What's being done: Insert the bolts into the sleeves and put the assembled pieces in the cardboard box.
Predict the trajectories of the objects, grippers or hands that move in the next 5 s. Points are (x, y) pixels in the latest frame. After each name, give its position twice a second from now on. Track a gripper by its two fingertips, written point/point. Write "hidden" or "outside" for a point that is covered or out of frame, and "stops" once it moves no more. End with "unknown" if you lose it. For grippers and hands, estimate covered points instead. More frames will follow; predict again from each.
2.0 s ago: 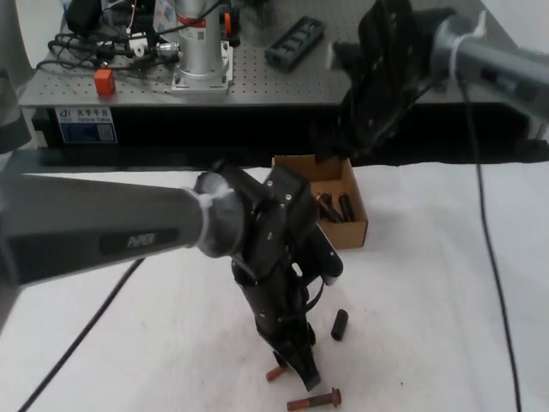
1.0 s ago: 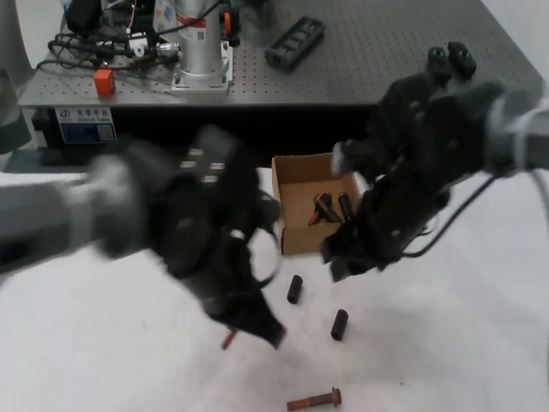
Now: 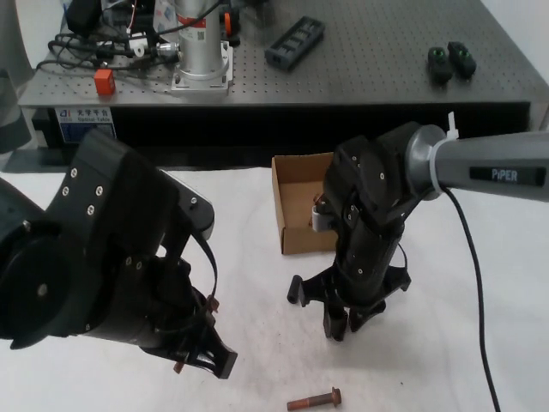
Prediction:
rusty flange bolt: (196, 336) (217, 339) (316, 222) (333, 211) (332, 215) (369, 190) (333, 174) (325, 179) (318, 183) (311, 188) hidden
black cylindrical sleeve: (340, 324) (339, 321) (381, 307) (329, 295) (329, 264) (370, 175) (330, 163) (323, 172) (315, 180) (308, 189) hidden
rusty flange bolt: (315, 400) (315, 400) (315, 400) (315, 400) (315, 400) (315, 400) (315, 400) (314, 397) (313, 395) (311, 392) (261, 370)
left gripper: (203, 328)/(196, 323) (227, 330)/(220, 324) (329, 210)/(326, 202) (342, 194)/(340, 186) (344, 198)/(341, 191) (348, 214)/(344, 203) (311, 335)/(307, 320) (314, 356)/(310, 341) (317, 377)/(312, 363) (321, 398)/(315, 384) (271, 370)/(265, 359)
right gripper: (329, 335)/(353, 330) (335, 330)/(346, 332) (378, 312)/(381, 302) (323, 302)/(328, 293) (322, 272)/(328, 263) (362, 179)/(368, 171) (327, 170)/(338, 168) (327, 168)/(344, 166) (327, 167)/(349, 163) (328, 165)/(355, 161) (314, 216)/(335, 215)

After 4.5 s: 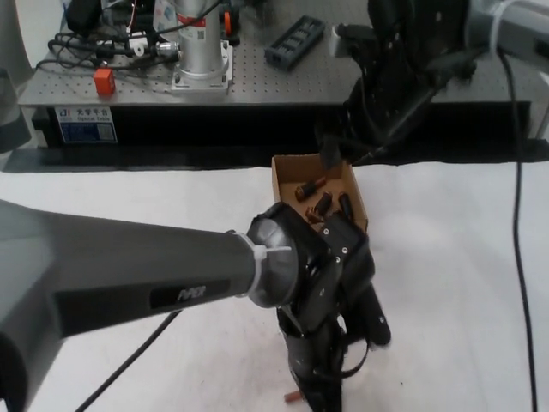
black cylindrical sleeve: (308, 189) hidden hidden hidden hidden hidden hidden hidden hidden (317, 196) (317, 196)
rusty flange bolt: (311, 392) (261, 370) (211, 347) (181, 334) (232, 306) (310, 206) (323, 201) (333, 221) (335, 207) (331, 182) (323, 201)
black cylindrical sleeve: hidden hidden hidden (297, 291) (314, 297) (346, 322) (317, 265) (331, 231) (334, 195) (329, 170) (325, 193)
left gripper: (321, 398)/(315, 384) (271, 370)/(265, 359) (221, 341)/(214, 333) (191, 324)/(184, 318) (246, 295)/(239, 288) (325, 187)/(323, 179) (337, 176)/(334, 166) (345, 182)/(342, 168) (284, 235)/(278, 213) (186, 315)/(176, 287) (128, 381)/(119, 365)
right gripper: (328, 165)/(355, 161) (314, 216)/(335, 215) (299, 268)/(315, 269) (293, 300)/(303, 303) (311, 305)/(320, 305) (344, 327)/(347, 317) (314, 271)/(318, 262) (325, 236)/(330, 227) (328, 200)/(336, 194) (326, 172)/(339, 171) (332, 176)/(350, 177)

